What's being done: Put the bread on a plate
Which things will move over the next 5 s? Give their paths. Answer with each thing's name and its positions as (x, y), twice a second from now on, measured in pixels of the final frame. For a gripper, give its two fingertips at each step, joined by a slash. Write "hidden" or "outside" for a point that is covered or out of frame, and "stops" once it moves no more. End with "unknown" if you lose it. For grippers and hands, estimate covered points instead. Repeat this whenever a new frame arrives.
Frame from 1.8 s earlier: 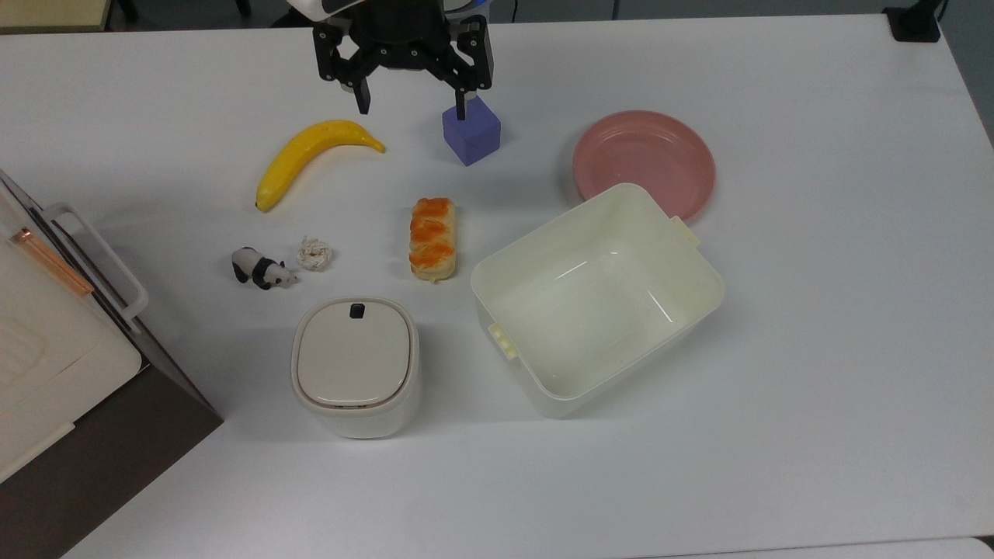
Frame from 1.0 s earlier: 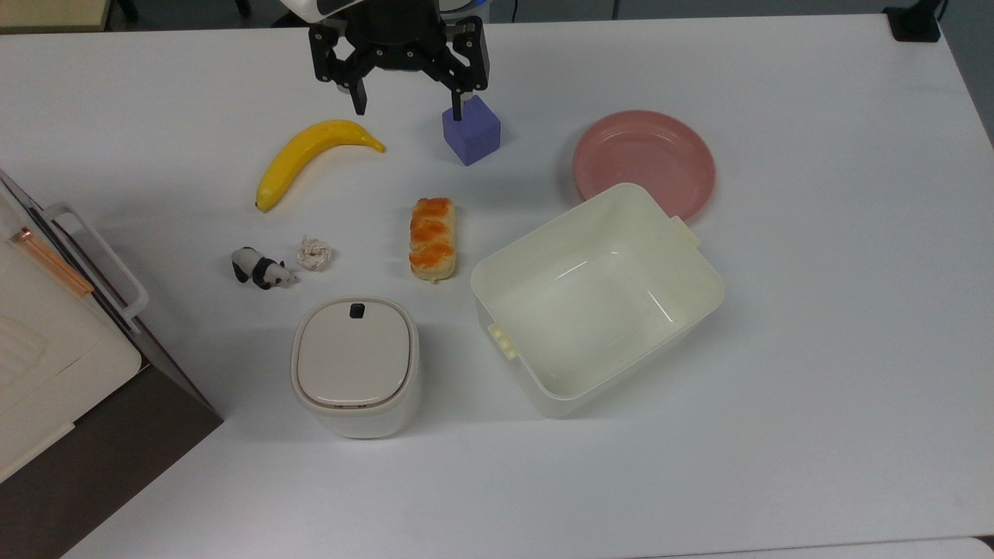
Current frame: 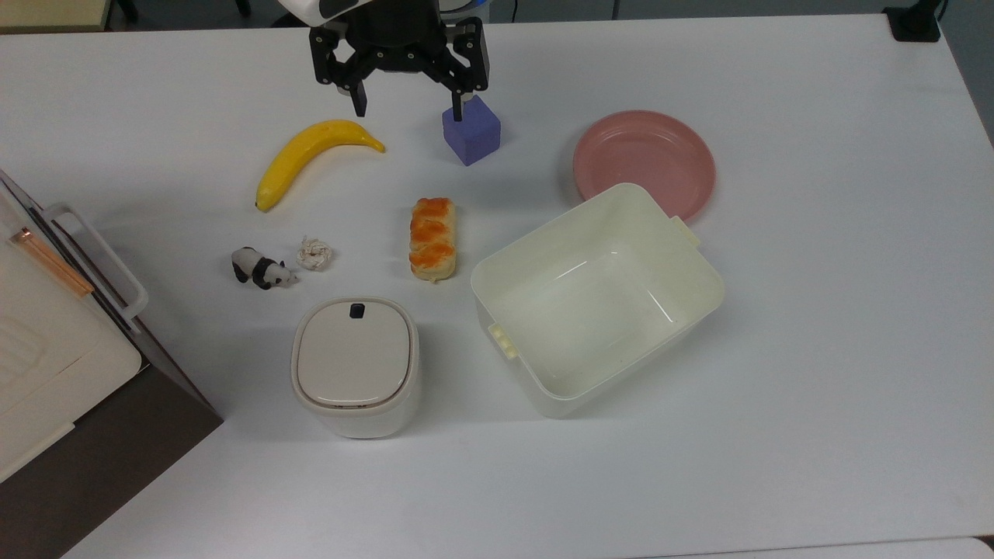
golden bread roll: (433, 239) (433, 239) (433, 239) (433, 239) (433, 239) (433, 239) (433, 239) (431, 239) (427, 239) (425, 233) (464, 173)
gripper: (366, 109)/(454, 113) (366, 109)/(454, 113) (366, 109)/(454, 113) (371, 125)/(456, 125) (378, 176)/(454, 177) (390, 213)/(460, 214) (397, 224)/(464, 223) (394, 231)/(459, 231) (410, 234)/(440, 234) (417, 235)/(432, 235) (450, 162)/(468, 161)

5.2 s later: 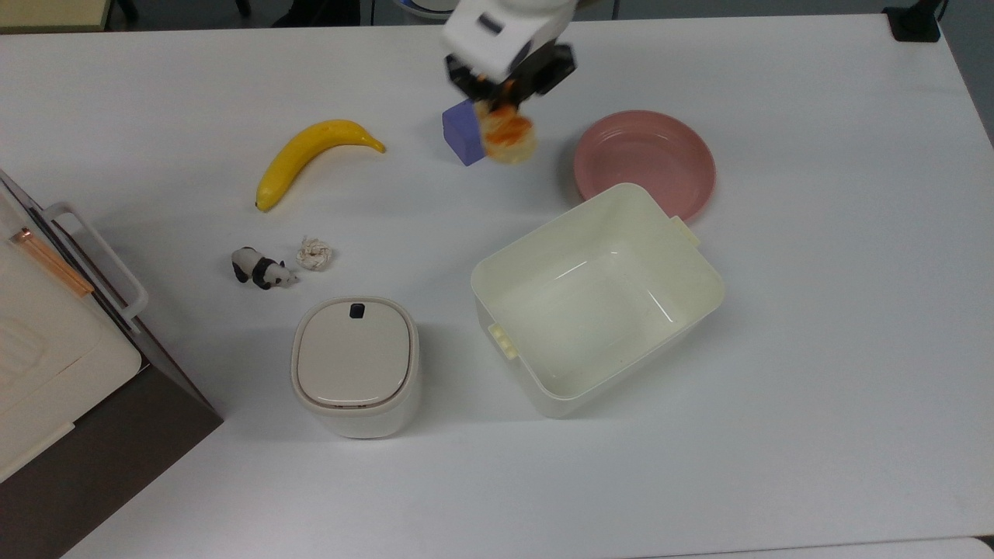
golden bread roll: (502, 123) (572, 100) (629, 108) (650, 139) (616, 167) stops
gripper: (497, 108)/(514, 107) (565, 86)/(581, 81) (626, 105)/(639, 98) (646, 138)/(659, 129) (645, 143)/(695, 112) (627, 146)/(686, 118) (467, 136)/(549, 126) (369, 122)/(456, 124) (369, 105)/(456, 108) (379, 119)/(464, 120) (362, 117)/(448, 121)

